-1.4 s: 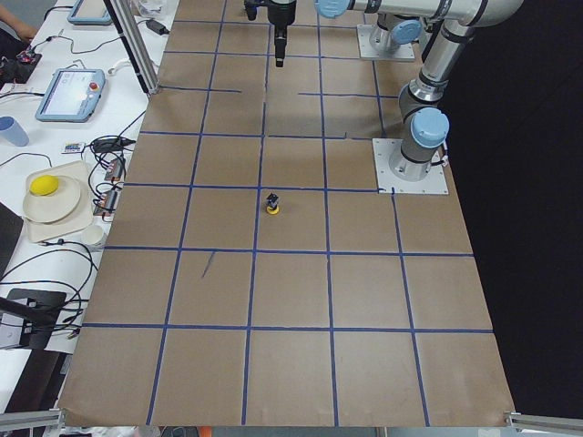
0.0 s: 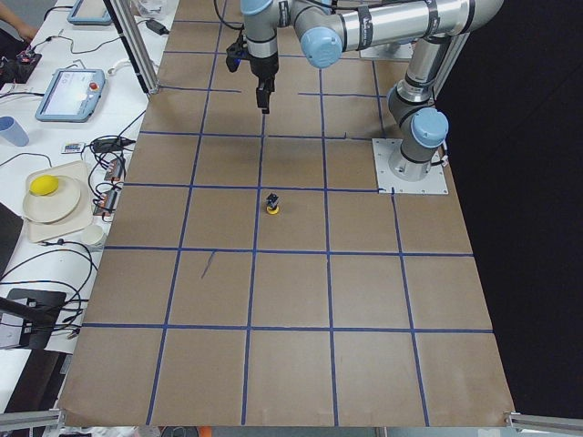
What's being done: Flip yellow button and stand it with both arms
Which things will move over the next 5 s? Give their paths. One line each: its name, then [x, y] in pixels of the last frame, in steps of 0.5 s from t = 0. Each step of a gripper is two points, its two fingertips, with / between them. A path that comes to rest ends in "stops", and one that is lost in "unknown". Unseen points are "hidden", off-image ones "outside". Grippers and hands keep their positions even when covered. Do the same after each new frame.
yellow push button with black body: [272, 204] [272, 204] [272, 204] [272, 204] [272, 204] [272, 188] [271, 159] [271, 131] hidden hidden hidden
robot's left gripper: [267, 110]/[272, 90] [264, 152]/[272, 131] [269, 188]/[279, 167] [262, 205]/[275, 186] [262, 209]/[276, 191] [265, 209]/[276, 194] [265, 201]/[271, 193] [261, 157]/[265, 147] [273, 89]/[276, 78] [276, 41]/[278, 28] [274, 21]/[275, 9]

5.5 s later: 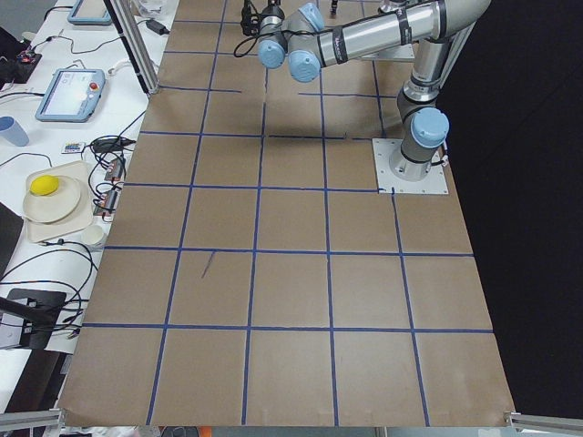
robot's left gripper: [274, 4]/outside outside outside outside outside outside outside [272, 16]/outside [258, 53]/[259, 26] [257, 70]/[261, 48] [263, 71]/[267, 53]
robot's right gripper: outside outside outside outside outside outside outside outside outside outside [296, 0]/outside

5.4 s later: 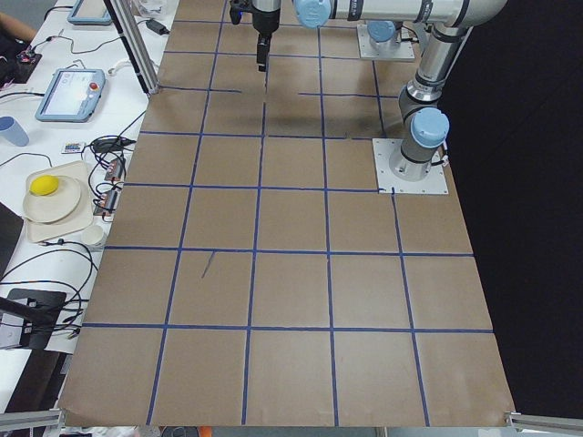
robot's right gripper: outside outside outside outside outside outside/[295, 3] [302, 1]/[294, 5] outside outside outside outside

